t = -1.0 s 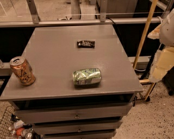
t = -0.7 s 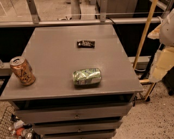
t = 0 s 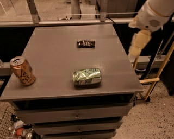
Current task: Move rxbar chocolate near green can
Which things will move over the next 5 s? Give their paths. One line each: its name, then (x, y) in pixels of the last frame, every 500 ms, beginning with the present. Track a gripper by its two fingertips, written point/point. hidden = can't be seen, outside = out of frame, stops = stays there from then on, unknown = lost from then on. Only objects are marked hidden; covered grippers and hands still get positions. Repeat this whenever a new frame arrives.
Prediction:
robot gripper with yellow fingers: (131, 58)/(129, 26) (121, 48)/(123, 19) (111, 46)/(115, 20) (102, 48)/(108, 24) (93, 51)/(100, 28) (87, 52)/(95, 30) (83, 52)/(91, 30) (83, 51)/(89, 31) (83, 52)/(88, 34) (84, 49)/(85, 42) (84, 47)/(85, 41)

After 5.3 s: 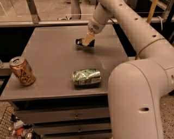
black rxbar chocolate bar: (85, 43) (83, 39) (81, 40) (83, 44) (84, 48) (85, 52) (87, 57) (89, 62) (89, 62) (87, 62) (85, 62)
robot gripper with yellow fingers: (84, 46)/(85, 40) (83, 42)/(82, 36) (82, 44)/(81, 37) (84, 47)/(81, 40) (86, 51)/(82, 44) (88, 55)/(82, 48) (90, 60)/(84, 53) (93, 64)/(85, 58) (93, 65)/(85, 59) (93, 65)/(82, 56) (95, 65)/(77, 51)

